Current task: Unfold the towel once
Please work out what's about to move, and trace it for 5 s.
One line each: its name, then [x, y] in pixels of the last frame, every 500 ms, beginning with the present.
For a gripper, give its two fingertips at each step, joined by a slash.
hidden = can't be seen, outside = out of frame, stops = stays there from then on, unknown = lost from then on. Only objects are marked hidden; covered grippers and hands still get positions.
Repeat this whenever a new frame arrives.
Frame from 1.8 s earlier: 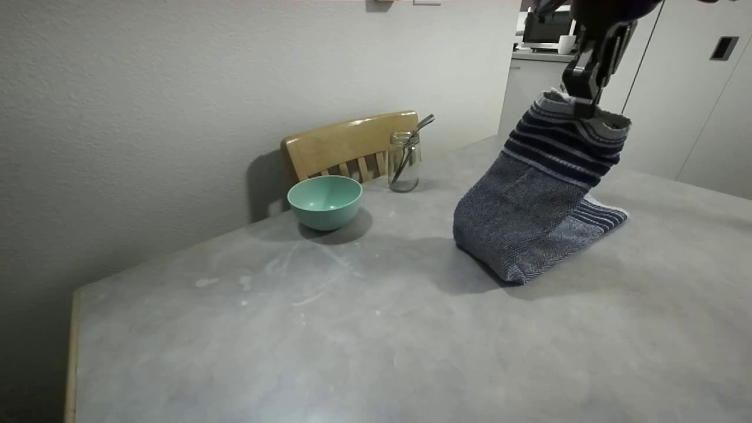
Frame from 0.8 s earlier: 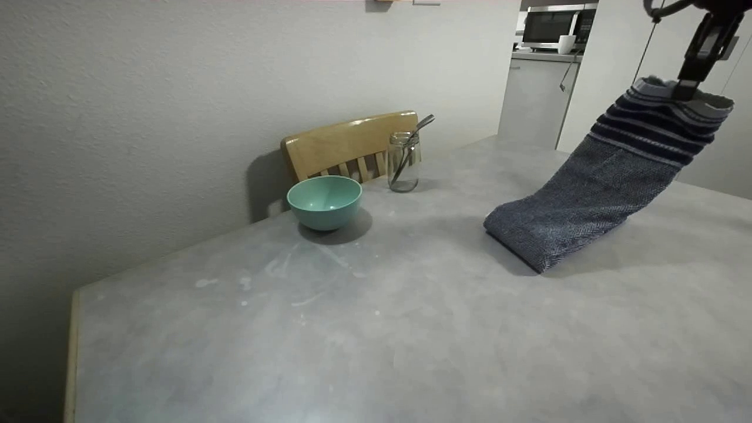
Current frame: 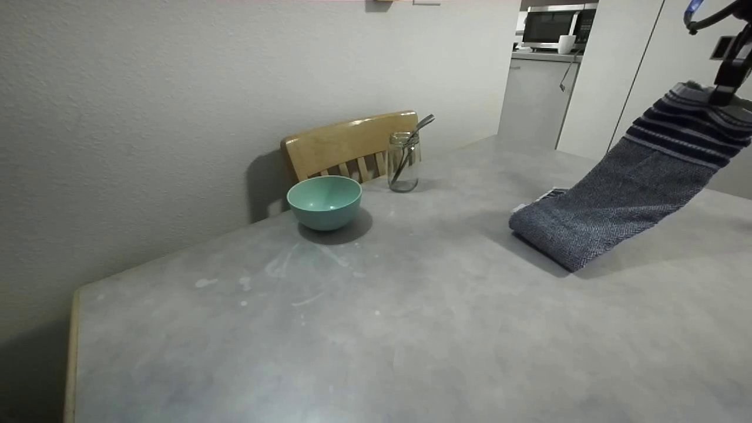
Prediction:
blue striped towel: [623, 188] [621, 187] [624, 181] [621, 184] [610, 195] [595, 220] stops
gripper: [716, 100]/[715, 102] [712, 101]/[711, 102] [704, 90]/[703, 91] [695, 99]/[693, 101] [670, 112]/[668, 114] [665, 93]/[647, 106] [670, 63]/[639, 88] [679, 52]/[645, 80] [696, 50]/[658, 80] [705, 69]/[668, 94] [696, 80]/[665, 101]

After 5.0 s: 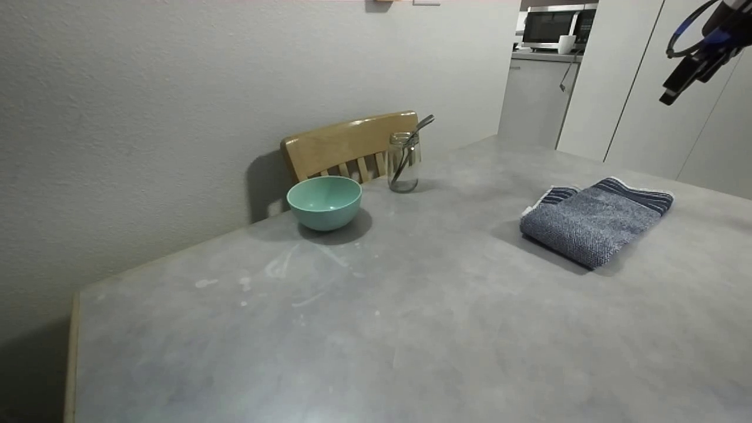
gripper: [696, 80]/[665, 101] [696, 79]/[665, 101] [696, 78]/[665, 100] [698, 77]/[667, 100] [676, 101]/[650, 122] [667, 108]/[644, 129] [673, 112]/[647, 132] [670, 121]/[643, 141] [671, 129]/[644, 148] [668, 159]/[642, 175] [657, 170]/[634, 181]

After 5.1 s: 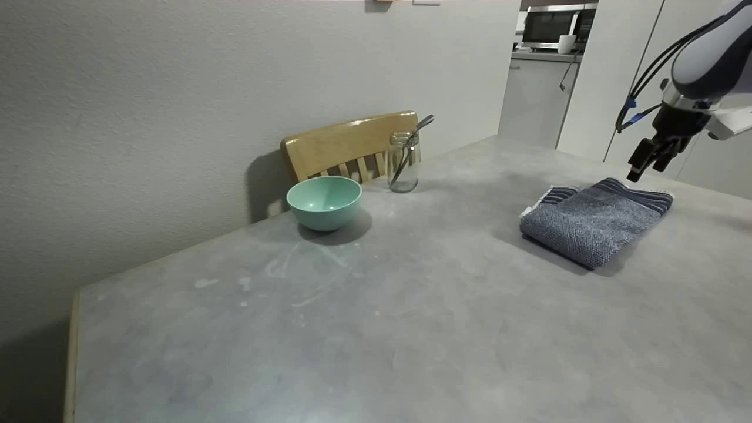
blue striped towel: [595, 220] [595, 220] [595, 220] [595, 220] [595, 219] [596, 218] [598, 216] [593, 215] [589, 214] [583, 214] [574, 219]
gripper: [656, 170]/[633, 181] [660, 171]/[638, 181] [658, 172]/[637, 181] [649, 179]/[629, 189] [640, 188]/[621, 198] [636, 189]/[621, 198] [625, 192]/[620, 195] [621, 187]/[619, 188] [613, 172]/[611, 173] [583, 170]/[581, 172] [574, 177]/[571, 179]

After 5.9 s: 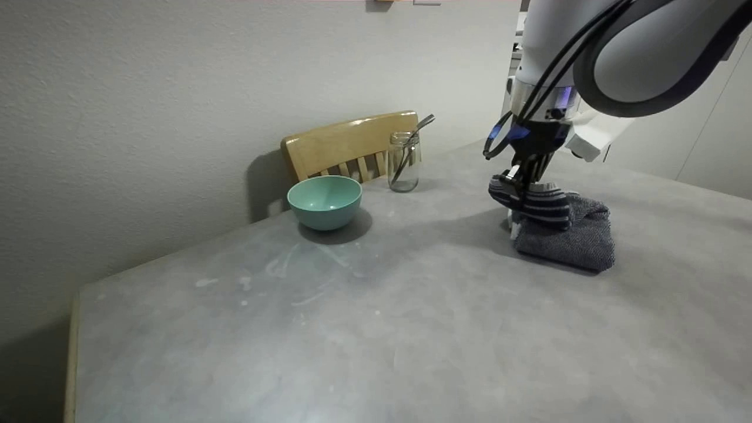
blue striped towel: [557, 228] [553, 228] [549, 228] [546, 228] [546, 228] [543, 227] [531, 224] [513, 220] [486, 220] [460, 222] [440, 232]
gripper: [517, 204]/[515, 206] [498, 200]/[496, 202] [500, 200]/[497, 202] [500, 200]/[497, 202] [500, 200]/[497, 202] [491, 198]/[489, 200] [465, 187]/[462, 189] [433, 174]/[429, 175] [397, 155]/[392, 155] [361, 150]/[356, 149] [317, 174]/[312, 174]

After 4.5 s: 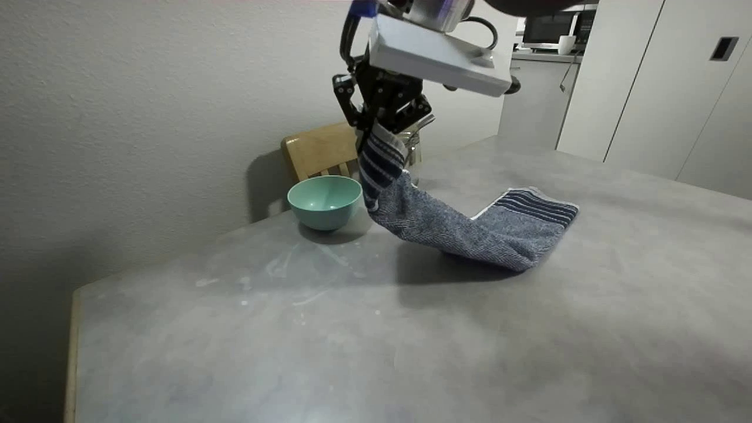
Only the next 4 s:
blue striped towel: [462, 221] [441, 232] [430, 239] [421, 247] [419, 253] [406, 274] [388, 297] stops
gripper: [365, 149]/[359, 148] [317, 172]/[312, 172] [329, 208]/[323, 208] [330, 227]/[325, 228] [329, 247]/[324, 248] [345, 245]/[322, 252] [359, 224]/[308, 235] [377, 189]/[328, 200] [384, 133]/[332, 147]

